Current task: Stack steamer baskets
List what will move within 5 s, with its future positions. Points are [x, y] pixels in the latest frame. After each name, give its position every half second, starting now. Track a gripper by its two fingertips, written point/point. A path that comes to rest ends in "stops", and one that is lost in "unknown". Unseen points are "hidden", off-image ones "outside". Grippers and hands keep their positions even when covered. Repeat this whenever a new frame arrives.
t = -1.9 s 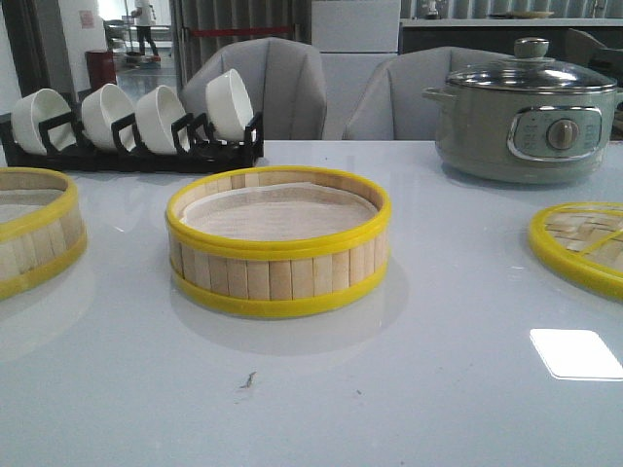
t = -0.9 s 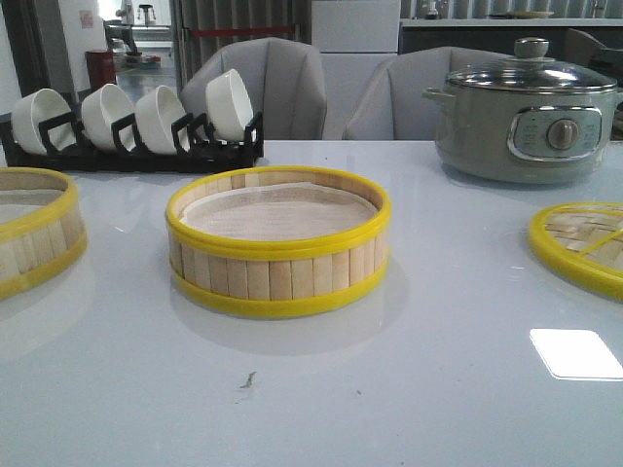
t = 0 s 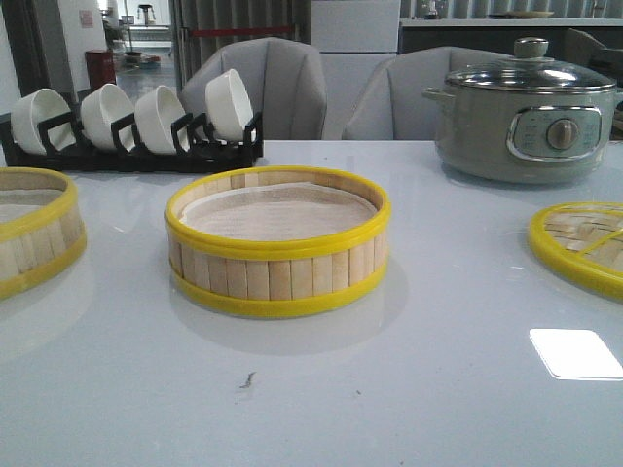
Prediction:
left gripper: outside outside outside outside outside outside outside outside outside [0, 165]/[48, 171] [12, 185]/[79, 191]

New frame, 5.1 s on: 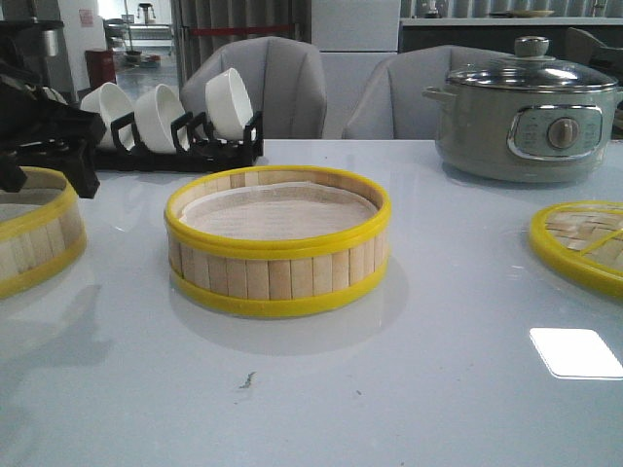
bamboo steamer basket with yellow rims: [21, 232] [22, 231] [34, 207] [187, 139] [252, 172] [265, 181] [270, 182] [276, 183] stops
left gripper: [16, 191]/[90, 197] [29, 223]/[89, 231] [72, 187]/[96, 193] [261, 115]/[288, 124] [337, 164]/[363, 174] [349, 175]/[381, 186] [353, 175]/[392, 187] [356, 175]/[403, 188] outside outside outside

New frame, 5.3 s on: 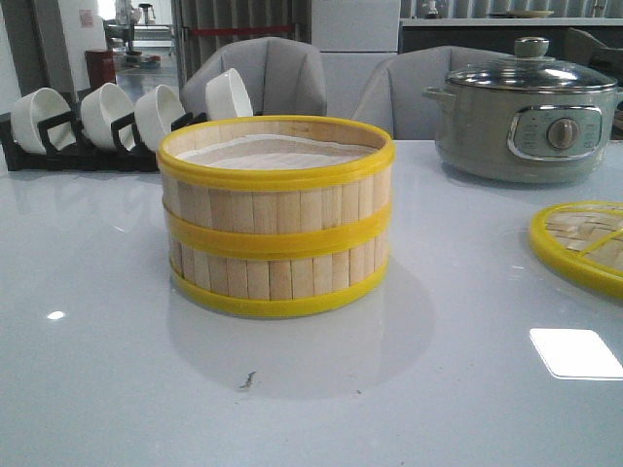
right gripper: outside outside outside outside outside outside outside outside [621, 199]/[621, 201] [621, 208]/[621, 210] [621, 217]/[621, 220]

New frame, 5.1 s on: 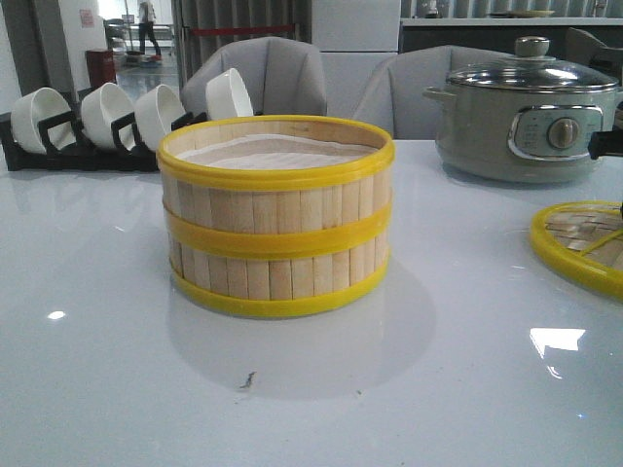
woven steamer lid with yellow rim: [598, 248] [590, 228] [582, 208] [573, 187] [408, 103] [301, 109] [275, 139] stops
right gripper: [621, 219]/[621, 222] [610, 196]/[620, 198] [596, 172]/[617, 174] [582, 148]/[612, 150] [406, 61]/[436, 63] [292, 68]/[320, 68] [263, 99]/[291, 98] outside outside outside outside

